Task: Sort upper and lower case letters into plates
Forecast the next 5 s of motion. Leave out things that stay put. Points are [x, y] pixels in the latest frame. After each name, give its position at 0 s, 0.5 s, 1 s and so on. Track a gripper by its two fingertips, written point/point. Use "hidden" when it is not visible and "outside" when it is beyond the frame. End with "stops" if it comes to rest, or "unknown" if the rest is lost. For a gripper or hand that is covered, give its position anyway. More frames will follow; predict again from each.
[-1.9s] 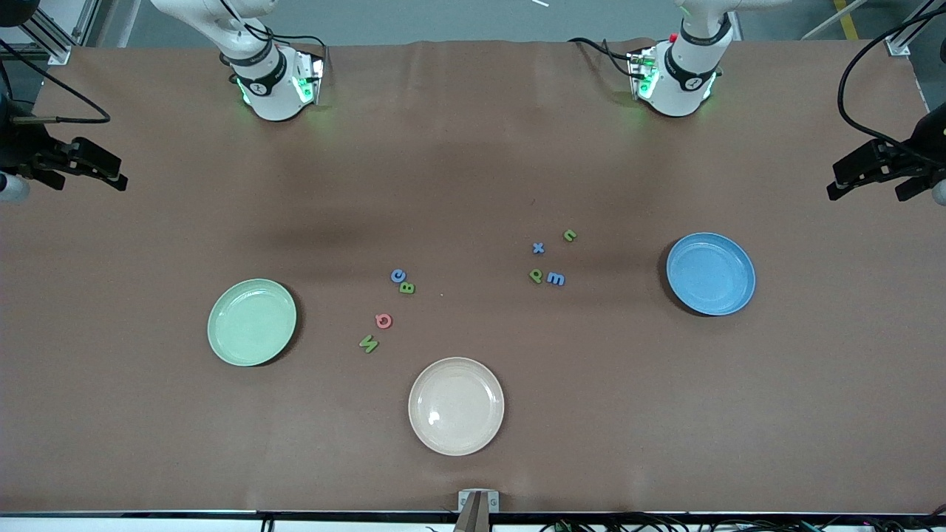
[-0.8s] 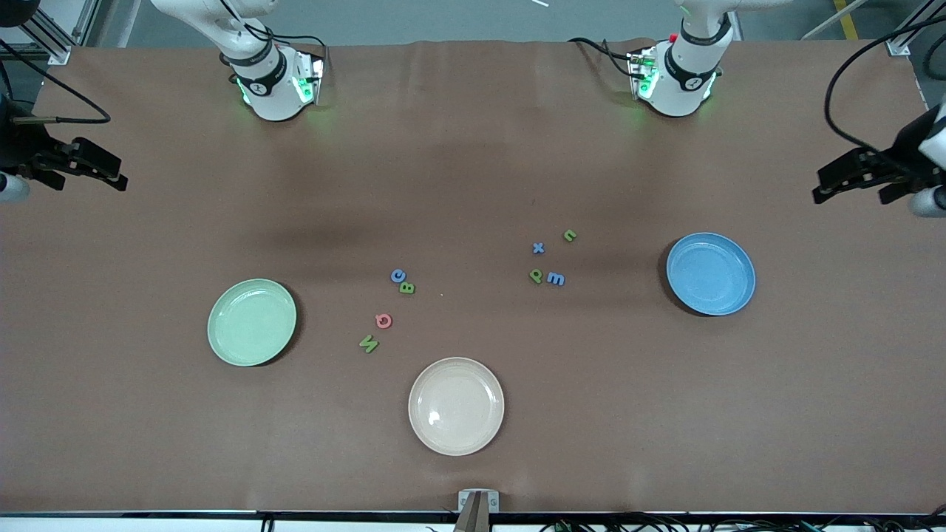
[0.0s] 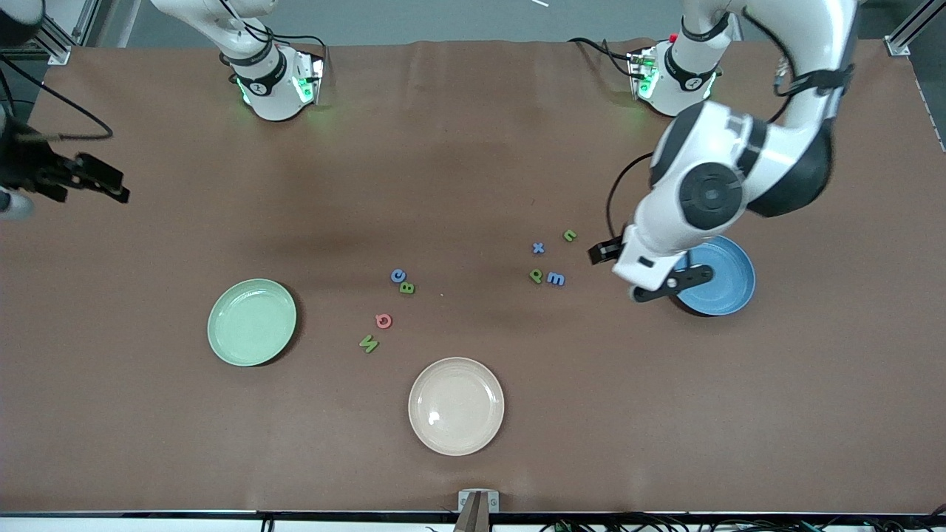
robot's left gripper: [605, 256]/[651, 241] [563, 261]/[598, 238] [561, 252]/[591, 229] [557, 242]/[584, 221] [559, 238]/[581, 222] [558, 242]/[576, 228] [560, 242]/[574, 231] [563, 241]/[571, 235] [580, 252]/[589, 247] [654, 258]/[664, 255] [705, 259]/[716, 258]
robot's right gripper: [75, 202]/[130, 202] [106, 262]/[154, 265] [189, 269]/[229, 291] [272, 291]/[305, 317] [321, 304]/[347, 332] [333, 313]/[357, 342] [359, 314]/[382, 343] [364, 319]/[387, 347] [362, 326]/[383, 352] [361, 331]/[382, 355] [356, 337]/[373, 358]

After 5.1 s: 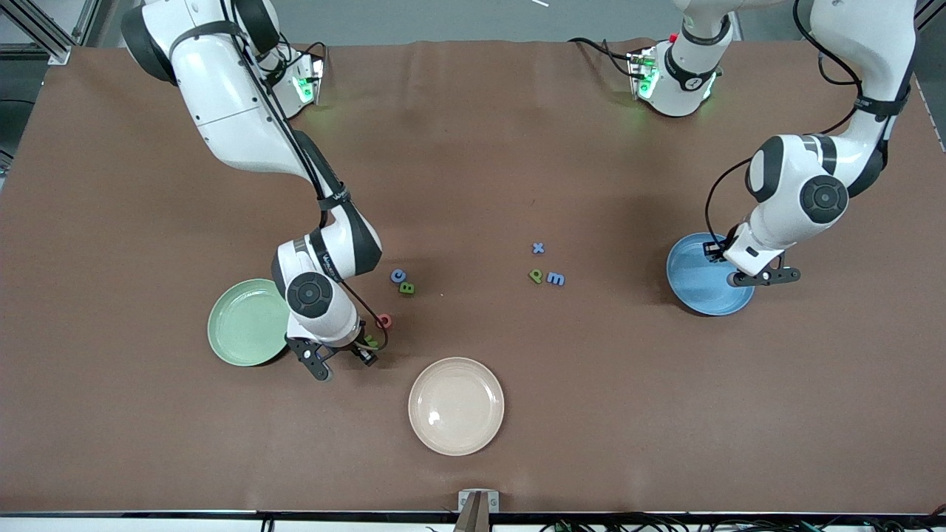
green letter N: [368, 343] [368, 343] [368, 343] [368, 343] [368, 343] [359, 342] [304, 333] [256, 317] [258, 307] stops
robot's left gripper: [712, 259]/[722, 258] [725, 264]/[737, 264] [725, 273]/[736, 273] [713, 278]/[741, 280] [668, 282]/[709, 281] [606, 287]/[638, 268] [561, 293]/[576, 259] [546, 293]/[559, 260] [548, 295]/[559, 264] [548, 291]/[554, 271] [549, 288]/[553, 278]
robot's right gripper: [353, 339]/[370, 359] [353, 340]/[369, 359] [354, 340]/[369, 359] [358, 338]/[373, 357] [364, 343]/[372, 353] [355, 342]/[364, 352] [295, 335]/[306, 344] [252, 320]/[263, 328] [260, 310]/[270, 318] [258, 305]/[268, 312] [238, 304]/[264, 320]

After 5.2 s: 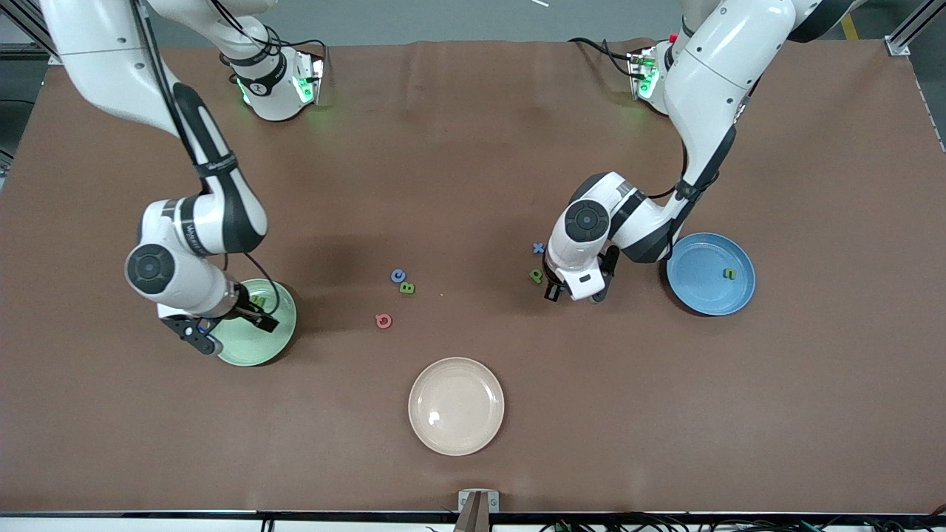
robot's left gripper: [552, 289]/[555, 279] [590, 285]/[597, 276] [652, 263]/[662, 257] [693, 259]/[704, 256] [708, 259]/[719, 258] [708, 260]/[719, 260] [702, 264]/[724, 264] [667, 270]/[709, 272] [579, 278]/[618, 270] [529, 289]/[565, 277] [522, 290]/[556, 277]
robot's right gripper: [247, 303]/[277, 325] [336, 287]/[364, 312] [367, 286]/[392, 313] [372, 296]/[393, 325] [377, 299]/[395, 327] [378, 311]/[395, 337] [370, 318]/[386, 342] [371, 318]/[386, 343] [375, 316]/[389, 342] [382, 315]/[394, 337] [381, 321]/[388, 333]

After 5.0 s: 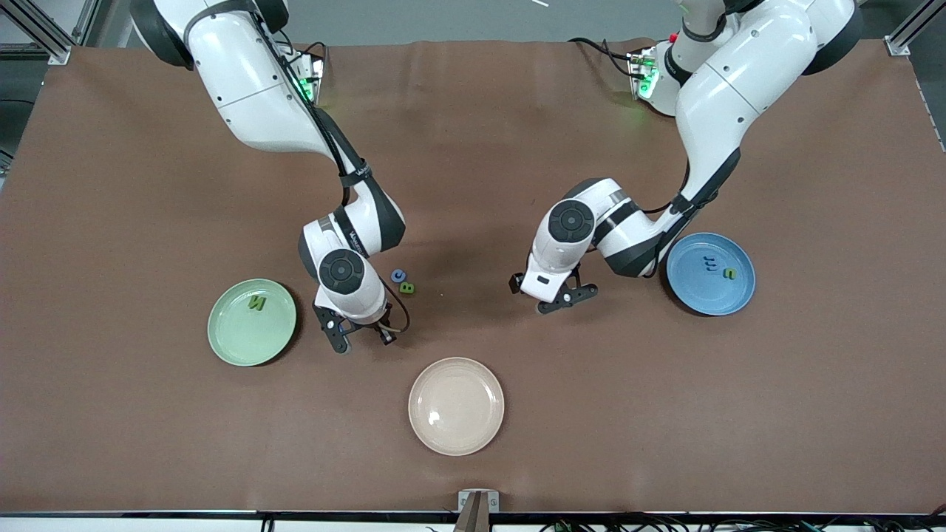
red letter Q: [383, 321] hidden [270, 325] [271, 323] [271, 321] [272, 319] hidden hidden [272, 319] stops
robot's left gripper: [522, 290]/[556, 278] [521, 286]/[550, 274] [522, 283]/[544, 272] [524, 282]/[541, 273] [527, 281]/[537, 275] [536, 286]/[546, 280] [580, 285]/[592, 281] [664, 266]/[676, 265] [689, 261]/[702, 261] stops
robot's right gripper: [382, 321]/[389, 333] [335, 316]/[345, 328] [264, 312]/[276, 322] [267, 316]/[278, 325] [270, 317]/[281, 325] [263, 312]/[285, 328] [257, 303]/[287, 327] [319, 291]/[346, 319] [378, 283]/[400, 313] [396, 277]/[410, 310] [399, 275]/[407, 311]

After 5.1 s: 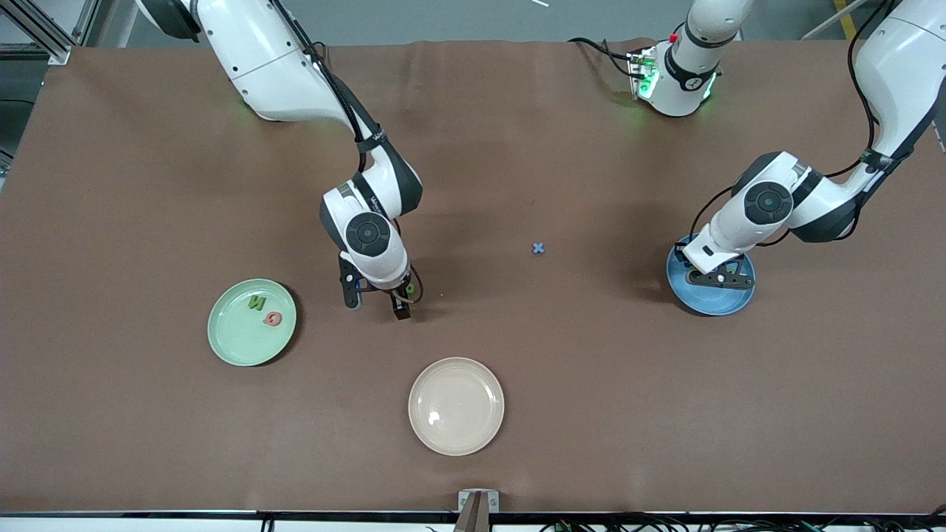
robot's left gripper: [688, 264]/[701, 265] [684, 264]/[707, 266] [651, 260]/[692, 263] [566, 250]/[606, 249] [538, 254]/[576, 250] [525, 255]/[562, 252] [526, 251]/[551, 249] [530, 250]/[544, 249] [533, 258]/[543, 257] [573, 286]/[584, 285] [648, 300]/[659, 299]
robot's right gripper: [400, 276]/[407, 311] [405, 275]/[410, 310] [414, 272]/[417, 307] [408, 268]/[423, 300] [410, 267]/[439, 288] [391, 272]/[423, 288] [390, 266]/[421, 281] [395, 262]/[425, 277] [401, 261]/[427, 274] [399, 263]/[424, 276] [404, 268]/[415, 273]

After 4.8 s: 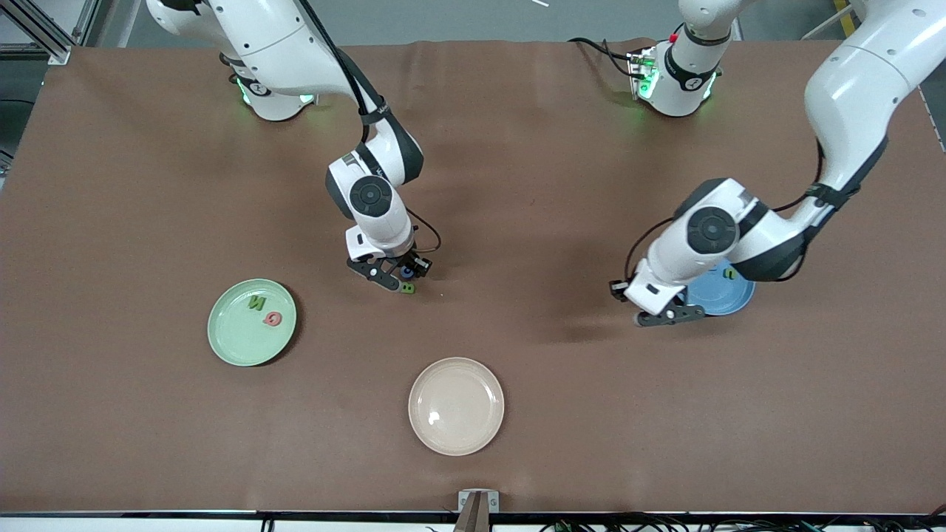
blue letter G: [405, 270] [395, 273] [345, 295] [256, 320] [250, 324] [245, 327] [241, 331] [241, 331] hidden hidden hidden
robot's left gripper: [622, 298]/[634, 297] [682, 298]/[693, 298] [695, 289]/[706, 290] [706, 288]/[717, 288] [708, 289]/[719, 289] [707, 291]/[726, 292] [701, 292]/[742, 294] [705, 290]/[746, 291] [690, 278]/[730, 278] [663, 275]/[704, 274] [686, 283]/[729, 281]
robot's right gripper: [402, 265]/[421, 275] [397, 266]/[408, 272] [343, 289]/[356, 295] [256, 314]/[270, 318] [233, 328]/[246, 331] [240, 333]/[253, 336] [242, 328]/[254, 331] [234, 324]/[260, 331] [258, 313]/[294, 328] [295, 307]/[329, 325] [301, 308]/[335, 327]

